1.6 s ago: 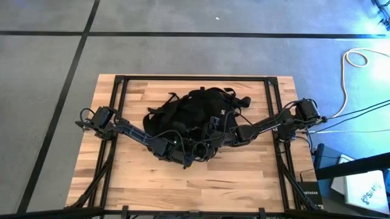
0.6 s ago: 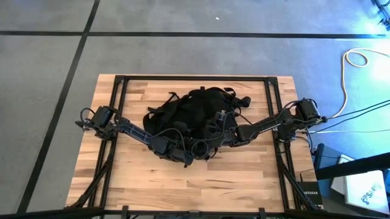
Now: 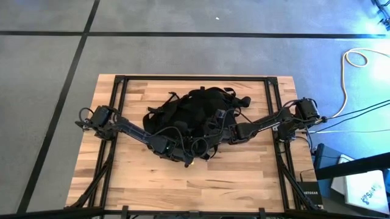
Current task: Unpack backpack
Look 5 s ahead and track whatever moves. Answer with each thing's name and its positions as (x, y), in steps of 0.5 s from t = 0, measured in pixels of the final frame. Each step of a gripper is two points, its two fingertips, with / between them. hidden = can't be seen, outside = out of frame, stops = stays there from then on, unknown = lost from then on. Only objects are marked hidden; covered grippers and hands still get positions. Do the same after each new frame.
robot's left gripper: (195, 129)/(196, 133) (199, 143)/(200, 148) (192, 129)/(192, 129) (192, 129)/(192, 129) (191, 127)/(191, 127) (190, 125)/(190, 125) (189, 118)/(189, 118) (195, 116)/(195, 116) (200, 123)/(200, 126) (199, 119)/(200, 124) (200, 120)/(201, 125)
robot's right gripper: (202, 123)/(205, 118) (202, 120)/(203, 117) (201, 120)/(203, 117) (200, 126)/(201, 123) (198, 133)/(200, 130) (198, 139)/(200, 136) (199, 143)/(200, 140) (199, 145)/(200, 142) (198, 148)/(199, 145) (199, 148)/(200, 145) (201, 134)/(202, 131)

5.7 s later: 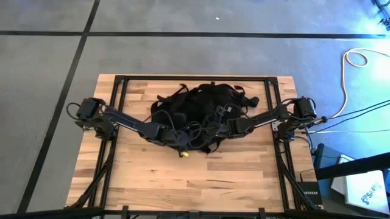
robot's left gripper: (192, 126)/(192, 131) (179, 106)/(180, 111) (186, 107)/(187, 112) (192, 128)/(191, 133) (192, 137)/(191, 142) stops
robot's right gripper: (201, 122)/(205, 115) (201, 124)/(205, 117) (202, 119)/(207, 113) (201, 117)/(207, 111) (201, 121)/(206, 115) (205, 124)/(209, 116) (206, 132)/(208, 124) (196, 130)/(200, 122) (194, 127)/(198, 120) (197, 131)/(201, 123) (200, 128)/(204, 120)

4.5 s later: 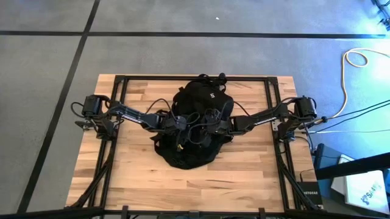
robot's left gripper: (194, 136)/(192, 140) (194, 136)/(192, 140) (193, 136)/(192, 140) (193, 136)/(192, 140) (193, 136)/(192, 140) (194, 136)/(192, 141) (199, 131)/(198, 137) (200, 136)/(198, 141) (203, 126)/(203, 132) (196, 118)/(197, 123) (194, 116)/(194, 121)
robot's right gripper: (197, 131)/(201, 123) (200, 128)/(204, 120) (205, 122)/(209, 114) (211, 124)/(215, 116) (209, 125)/(212, 117) (206, 124)/(207, 120) (200, 122)/(200, 122) (196, 120)/(196, 120) (196, 120)/(196, 120) (196, 121)/(196, 121) (204, 127)/(204, 126)

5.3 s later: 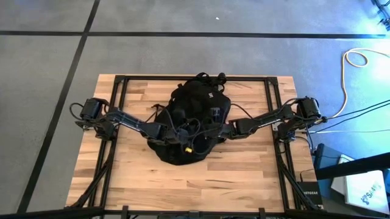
black backpack: (191, 121) (191, 121) (191, 121) (188, 120) (184, 119) (182, 119) (181, 119) (180, 119) (180, 119) (179, 117) (177, 115)
robot's left gripper: (194, 120)/(195, 125) (192, 130)/(193, 135) (192, 134)/(194, 139) (186, 127)/(189, 132) (184, 124)/(186, 129) (186, 119)/(189, 124) (184, 115)/(187, 119) (185, 115)/(190, 123) (178, 106)/(185, 116) (178, 107)/(185, 117) (172, 101)/(179, 109)
robot's right gripper: (201, 126)/(202, 118) (202, 119)/(203, 109) (197, 116)/(198, 105) (194, 109)/(196, 100) (190, 111)/(191, 101) (189, 113)/(190, 103) (186, 113)/(188, 103) (186, 115)/(187, 105) (186, 115)/(187, 105) (186, 116)/(187, 105) (186, 127)/(186, 116)

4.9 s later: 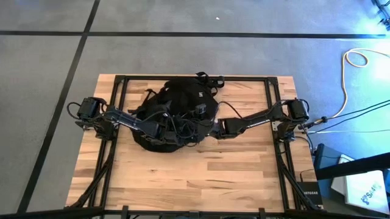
robot's left gripper: (171, 100)/(178, 108) (171, 98)/(178, 105) (177, 104)/(177, 104) (179, 106)/(179, 106) (181, 112)/(181, 112) stops
robot's right gripper: (187, 123)/(187, 113) (187, 140)/(186, 129) (181, 130)/(182, 122) (182, 124)/(183, 118) (179, 128)/(180, 120) (180, 133)/(181, 123) (180, 129)/(181, 119) (184, 131)/(184, 122) (184, 129)/(185, 120) (185, 126)/(185, 123) (185, 125)/(185, 125)

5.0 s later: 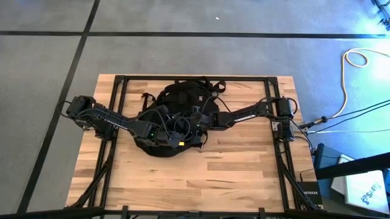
robot's right gripper: (185, 125)/(185, 125) (185, 130)/(185, 130) (186, 131)/(186, 131) (190, 137)/(190, 137) (191, 139)/(191, 136) (188, 130)/(189, 123) (185, 122)/(187, 116) (187, 120)/(188, 114) (186, 121)/(187, 115) (186, 121)/(187, 118) (185, 121)/(185, 121)

